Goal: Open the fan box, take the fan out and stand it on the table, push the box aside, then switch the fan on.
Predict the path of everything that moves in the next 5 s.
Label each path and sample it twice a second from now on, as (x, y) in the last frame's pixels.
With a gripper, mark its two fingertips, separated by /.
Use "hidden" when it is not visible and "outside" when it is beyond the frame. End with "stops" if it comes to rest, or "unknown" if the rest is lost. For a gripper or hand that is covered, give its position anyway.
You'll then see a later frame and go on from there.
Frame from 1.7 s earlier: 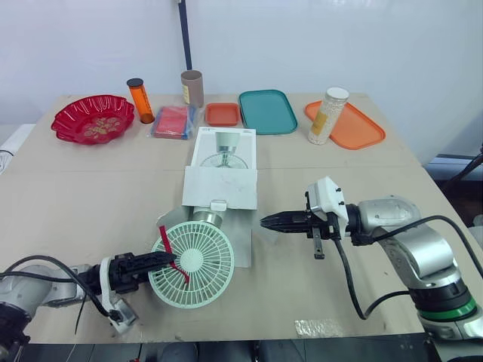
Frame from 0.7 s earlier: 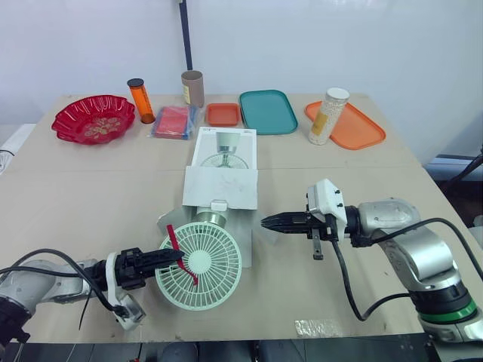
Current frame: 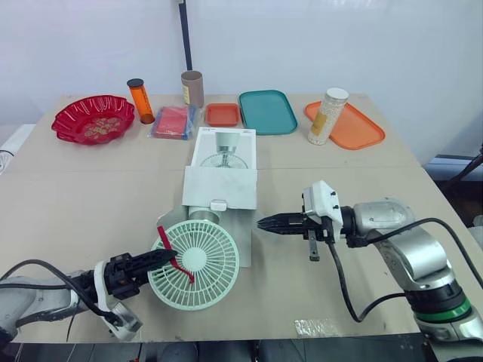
mint green desk fan: (195, 254) (193, 249) (190, 241) (191, 244) (192, 238) (189, 235) (180, 219) (167, 221) (154, 223) (140, 225) (112, 219)
white cardboard fan box: (220, 189) (215, 189) (209, 188) (209, 188) (208, 188) (207, 187) (202, 186) stops
left gripper: (177, 253)/(173, 268) (173, 248)/(170, 264) (169, 240)/(168, 257) (170, 242)/(171, 260) (170, 235)/(174, 259) (166, 232)/(175, 259) (153, 218)/(171, 243) (139, 223)/(160, 245) (124, 228)/(149, 247) (109, 233)/(138, 249) (67, 239)/(112, 240)
right gripper: (257, 222)/(257, 226) (255, 221)/(255, 226) (251, 219)/(251, 223) (251, 218)/(251, 222) (250, 218)/(250, 222) (248, 218)/(248, 222) (248, 219)/(248, 224) (242, 218)/(242, 223) (237, 217)/(237, 222) (232, 216)/(232, 221) (230, 218)/(230, 223)

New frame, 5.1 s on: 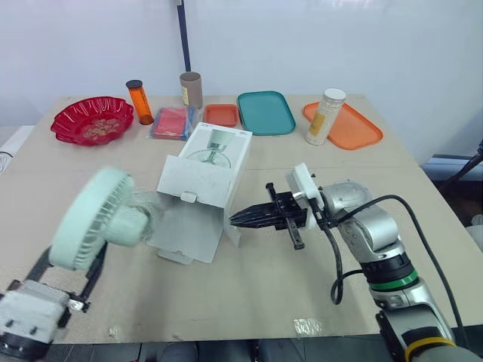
mint green desk fan: (106, 218) (83, 194) (63, 184) (56, 182) (57, 179) (62, 177) (67, 175) (69, 175) (69, 175) (66, 175) (63, 174)
left gripper: (59, 241)/(106, 238) (30, 217)/(79, 214) (12, 207)/(57, 203) (6, 203)/(48, 199) (11, 197)/(52, 194) (18, 192)/(60, 188) (23, 186)/(65, 183) stops
right gripper: (229, 219)/(230, 223) (227, 219)/(228, 224) (225, 221)/(226, 226) (225, 224)/(226, 229) (225, 225)/(226, 229) (225, 224)/(225, 229) (224, 223)/(225, 228) (221, 210)/(221, 215) (221, 190)/(221, 194) (221, 184)/(221, 188) (220, 186)/(220, 190)

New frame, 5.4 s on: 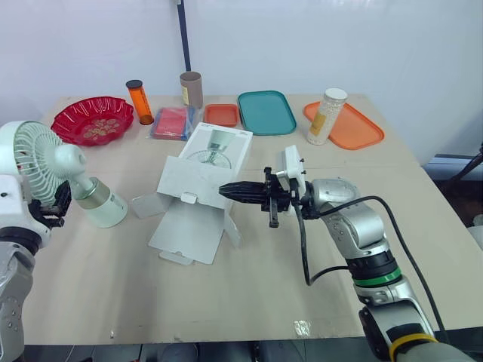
white cardboard fan box: (202, 185) (202, 185) (202, 185) (202, 185) (202, 185) (202, 185) (201, 185) (210, 182) (235, 183) (282, 190) (328, 196)
left gripper: (22, 183)/(67, 180) (13, 166)/(67, 167) (4, 149)/(67, 154) (47, 165)/(101, 178) (125, 203)/(158, 226) (158, 225)/(182, 253) (160, 227)/(184, 253) (161, 227)/(185, 253) (167, 229)/(189, 256) (176, 229)/(196, 257) (184, 225)/(202, 254)
right gripper: (219, 188)/(219, 192) (217, 189)/(217, 193) (215, 191)/(215, 195) (222, 192)/(219, 200) (234, 192)/(228, 208) (235, 197)/(219, 219) (235, 199)/(222, 219) (243, 199)/(239, 206) (276, 191)/(274, 194) (325, 195)/(323, 198) (373, 196)/(371, 199)

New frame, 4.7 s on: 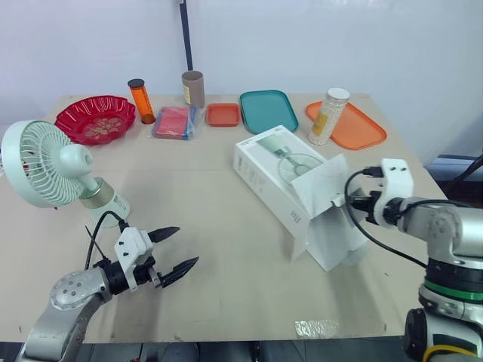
white cardboard fan box: (303, 194) (344, 198) (337, 197) stops
left gripper: (180, 228)/(199, 256) (186, 223)/(204, 253) (189, 222)/(206, 251) (190, 218)/(207, 248) (184, 217)/(204, 245) (164, 221)/(191, 244) (122, 229)/(160, 241) (64, 226)/(112, 227) (48, 216)/(96, 213) (41, 202)/(90, 198) (30, 208)/(83, 201)
right gripper: (346, 198)/(343, 201) (392, 195)/(389, 198) (386, 200)/(371, 212) (386, 177)/(358, 201) (331, 159)/(310, 190) (252, 171)/(239, 204) (231, 180)/(221, 212) (225, 179)/(216, 210) stops

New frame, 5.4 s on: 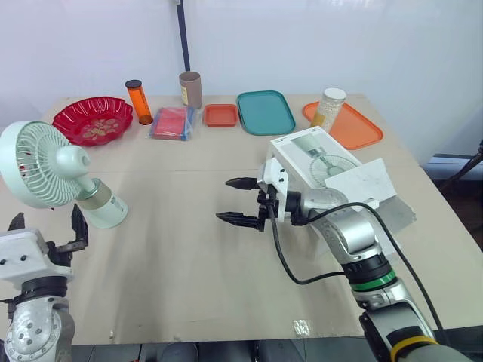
mint green desk fan: (60, 173) (60, 173) (60, 173) (92, 164) (123, 154) (146, 152) (157, 154) stops
left gripper: (22, 212)/(76, 203) (0, 196)/(57, 186) (14, 189)/(68, 182) (50, 178)/(97, 172) (86, 167)/(125, 162) (113, 162)/(147, 158) (127, 163)/(159, 159) stops
right gripper: (225, 183)/(216, 215) (223, 183)/(214, 216) (224, 183)/(214, 216) (213, 171)/(200, 202) (203, 159)/(187, 188) (193, 152)/(175, 179) (185, 150)/(166, 177) (179, 154)/(162, 174) (177, 158)/(162, 173) (177, 159)/(165, 174) (177, 160)/(168, 174)

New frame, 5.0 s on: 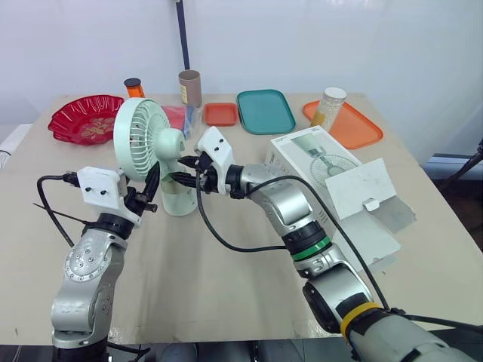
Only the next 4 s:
left gripper: (128, 165)/(158, 161) (126, 164)/(158, 160) (125, 164)/(157, 159) (124, 163)/(156, 159) (122, 166)/(152, 162) (130, 167)/(161, 163) (133, 166)/(164, 162) (132, 166)/(163, 162) (129, 159)/(170, 163)
right gripper: (177, 160)/(168, 174) (173, 162)/(163, 179) (168, 163)/(158, 184) (168, 164)/(157, 188) (184, 164)/(171, 186) (183, 159)/(171, 179) (183, 159)/(172, 174) (181, 161)/(173, 171) (182, 162)/(175, 171)

